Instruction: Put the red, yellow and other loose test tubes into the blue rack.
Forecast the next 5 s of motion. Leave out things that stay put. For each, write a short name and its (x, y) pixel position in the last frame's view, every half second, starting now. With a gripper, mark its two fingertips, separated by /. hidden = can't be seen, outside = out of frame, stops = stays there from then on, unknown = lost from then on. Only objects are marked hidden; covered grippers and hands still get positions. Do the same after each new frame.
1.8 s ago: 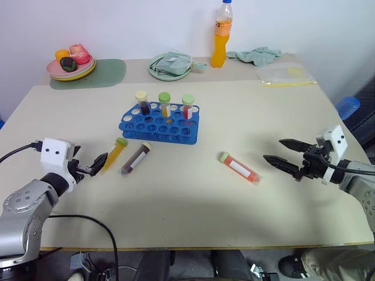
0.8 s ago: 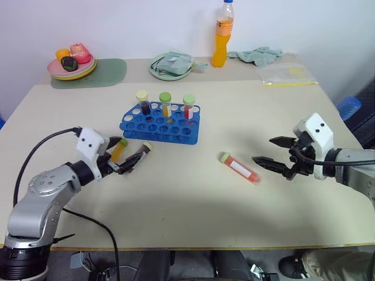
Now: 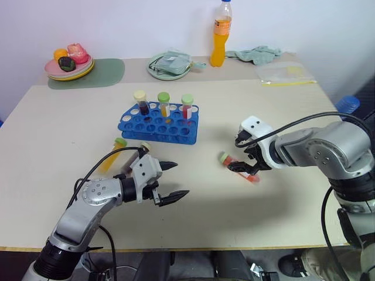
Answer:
red test tube with pale green cap: (240, 168) (237, 165) (213, 135) (181, 102) (176, 109) (179, 112) (178, 115) (179, 120) (180, 124) stops
yellow test tube with green cap: (113, 155) (113, 155) (111, 156) (109, 158) (108, 158) (108, 158) (108, 158) (109, 158) (107, 158) stops
dark brown test tube with cream cap: (136, 159) (136, 159) (134, 160) (132, 161) (131, 161) (131, 161) (131, 161) (132, 161) (131, 160) stops
left gripper: (178, 164)/(189, 191) (173, 169)/(185, 195) (154, 154)/(170, 174) (123, 137)/(144, 149) (117, 142)/(139, 153) (117, 144)/(140, 155) (119, 143)/(141, 154) (120, 142)/(142, 153) (122, 147)/(141, 158) (121, 158)/(137, 168) (108, 156)/(125, 165)
right gripper: (227, 167)/(244, 151) (227, 166)/(239, 153) (206, 133)/(216, 127) (174, 98)/(187, 95) (170, 107)/(182, 103) (172, 110)/(184, 106) (169, 114)/(183, 108) (170, 118)/(188, 106) (172, 127)/(193, 105) (170, 142)/(187, 115) (169, 155)/(183, 126)

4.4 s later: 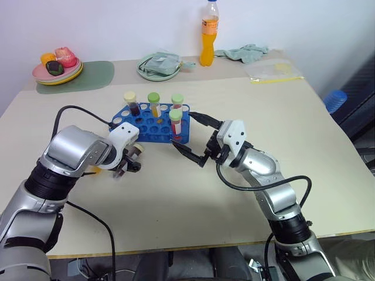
red test tube with pale green cap: (176, 124) (177, 124) (177, 124) (177, 124) (183, 124) stops
yellow test tube with green cap: (104, 159) (105, 158) (105, 158) (95, 150) (125, 99) (151, 91) (157, 100) (162, 109) (162, 117) (162, 121) (159, 122)
dark brown test tube with cream cap: (128, 161) (129, 161) (129, 160) (129, 160) (134, 159) stops
left gripper: (123, 158)/(140, 168) (111, 156)/(127, 166) (98, 154)/(114, 163) (88, 145)/(101, 153) (118, 97)/(133, 101) (144, 89)/(159, 91) (150, 99)/(164, 101) (155, 109)/(168, 111) (152, 114)/(175, 116) (132, 118)/(159, 126) (124, 140)/(147, 150)
right gripper: (170, 139)/(188, 113) (169, 152)/(184, 124) (168, 165)/(179, 135) (169, 165)/(181, 135) (185, 166)/(199, 142) (188, 167)/(203, 144) (186, 165)/(202, 143) (184, 164)/(200, 142) (183, 162)/(199, 141) (183, 163)/(199, 140) (180, 162)/(195, 140)

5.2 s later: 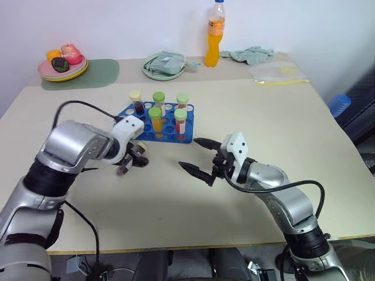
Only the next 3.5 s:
dark brown test tube with cream cap: (132, 159) (130, 160) (122, 123) (134, 108) (139, 109) (138, 110) (136, 118) (137, 118)
left gripper: (127, 153)/(148, 163) (126, 155)/(138, 162) (116, 117)/(128, 119) (127, 102)/(140, 103) (132, 102)/(146, 102) (134, 107)/(148, 108) (95, 118)/(124, 128) (96, 138)/(121, 151)
right gripper: (178, 162)/(193, 139) (180, 162)/(195, 140) (179, 160)/(195, 139) (178, 159)/(195, 138) (179, 158)/(196, 137) (179, 158)/(196, 137) (206, 155)/(221, 133) (255, 152)/(273, 135)

